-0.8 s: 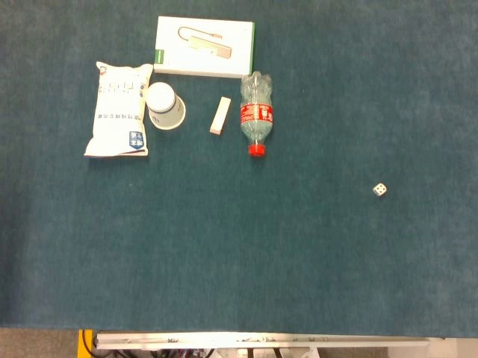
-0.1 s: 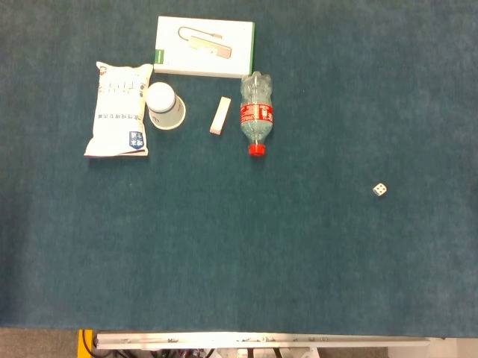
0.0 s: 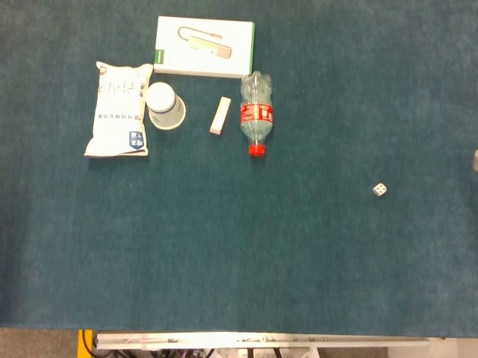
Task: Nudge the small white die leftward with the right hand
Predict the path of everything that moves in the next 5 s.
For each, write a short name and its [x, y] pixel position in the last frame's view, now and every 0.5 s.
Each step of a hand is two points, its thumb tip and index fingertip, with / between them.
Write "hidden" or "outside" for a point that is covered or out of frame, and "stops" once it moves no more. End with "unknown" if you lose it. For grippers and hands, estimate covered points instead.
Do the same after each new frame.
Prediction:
small white die: [379, 189] [379, 189] [379, 189] [379, 189] [377, 193] [373, 198] [372, 200] [372, 201] [371, 199] [365, 195] [355, 192]
right silver robot hand: outside outside [409, 168]/[409, 163] [383, 172]/[383, 167] [372, 177]/[372, 172] [364, 183]/[365, 178] [364, 193]/[364, 187] [371, 196]/[371, 191] [373, 195]/[372, 190] [366, 193]/[365, 188] [355, 190]/[354, 185]

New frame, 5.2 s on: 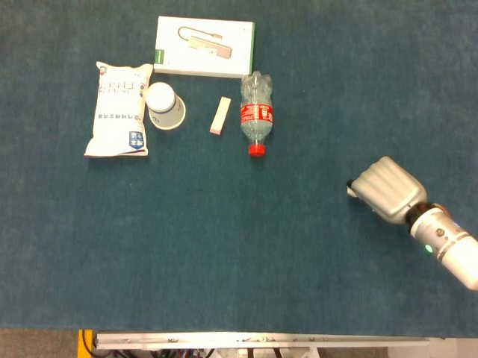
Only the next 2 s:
right silver robot hand: [351, 189]/[350, 183] [345, 181]/[345, 176] [365, 174]/[366, 170] [425, 157]/[431, 157] outside

